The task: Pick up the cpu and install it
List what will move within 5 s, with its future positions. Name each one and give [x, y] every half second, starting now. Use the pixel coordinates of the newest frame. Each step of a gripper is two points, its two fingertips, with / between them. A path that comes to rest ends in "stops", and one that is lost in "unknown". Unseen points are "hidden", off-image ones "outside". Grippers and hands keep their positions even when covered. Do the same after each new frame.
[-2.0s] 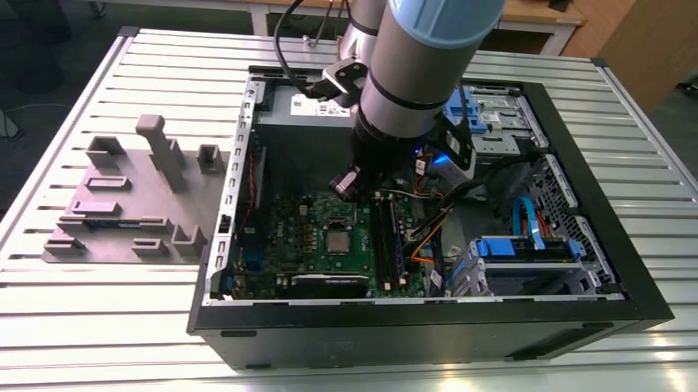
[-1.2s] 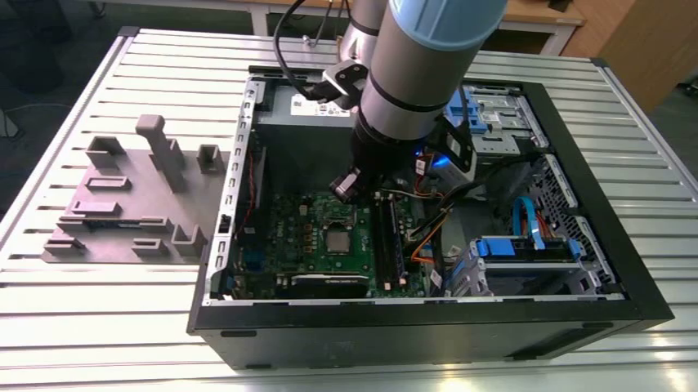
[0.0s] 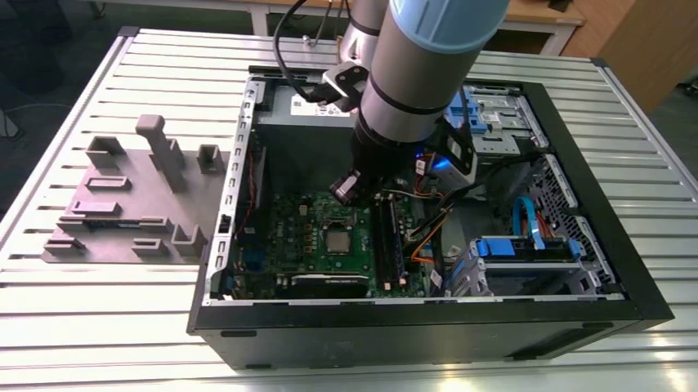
metal CPU socket cover: [338, 218] [338, 219] [338, 227] [338, 242] stops
gripper: [364, 204]/[364, 204] [364, 205]/[364, 205] [364, 205]/[364, 206] [364, 206]/[364, 206] [359, 206]/[359, 206] [348, 206]/[347, 206] [344, 206]/[344, 206] [344, 206]/[344, 206] [344, 206]/[344, 206] [346, 206]/[346, 207] [357, 206]/[356, 207]

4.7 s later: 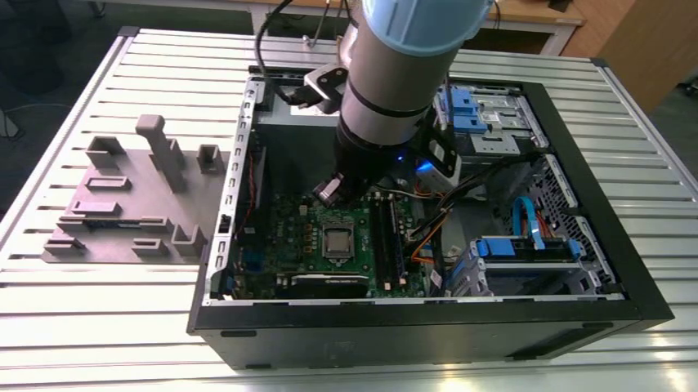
gripper: [351, 206]/[350, 207] [360, 206]/[360, 207] [368, 204]/[368, 204] [374, 199]/[374, 200] [376, 195]/[375, 195] [375, 190]/[375, 190] [373, 192]/[373, 192] [371, 191]/[371, 191] [368, 192]/[368, 192] [369, 197]/[368, 197] [368, 201]/[367, 201]

